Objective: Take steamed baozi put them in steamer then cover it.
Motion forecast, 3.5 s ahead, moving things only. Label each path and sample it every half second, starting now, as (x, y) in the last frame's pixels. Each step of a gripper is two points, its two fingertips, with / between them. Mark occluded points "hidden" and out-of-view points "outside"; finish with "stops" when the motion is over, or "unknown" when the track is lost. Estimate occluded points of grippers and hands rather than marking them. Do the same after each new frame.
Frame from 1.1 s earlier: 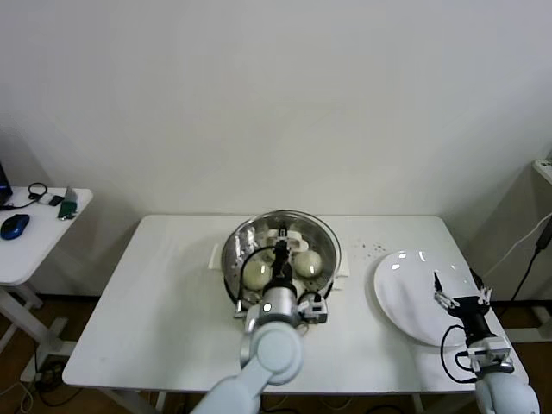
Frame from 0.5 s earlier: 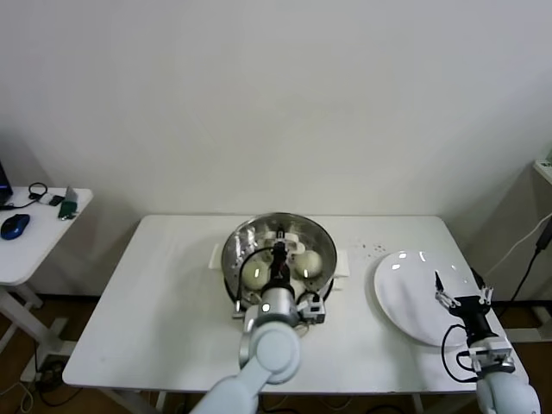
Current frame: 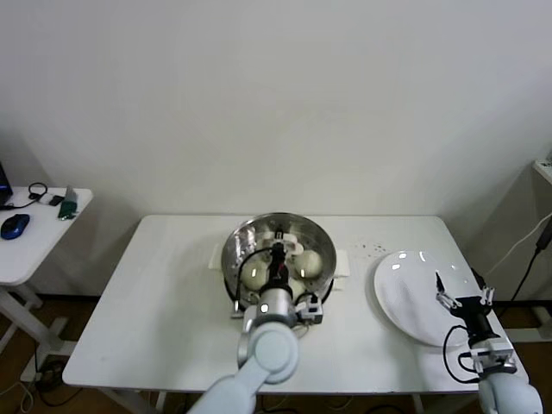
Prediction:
robot's left gripper: (277, 228)/(277, 230) (280, 228)/(280, 231) (279, 229)/(279, 232) (277, 220)/(279, 238) (265, 219)/(271, 245) (235, 226)/(249, 252) (151, 254)/(185, 269) (121, 276)/(161, 279)
robot's right gripper: (476, 271)/(439, 274) (478, 271)/(441, 275) (478, 271)/(441, 275) (479, 271)/(442, 274) (477, 268)/(440, 271) (471, 264)/(435, 268) (455, 271)/(420, 275) (442, 275)/(408, 280)

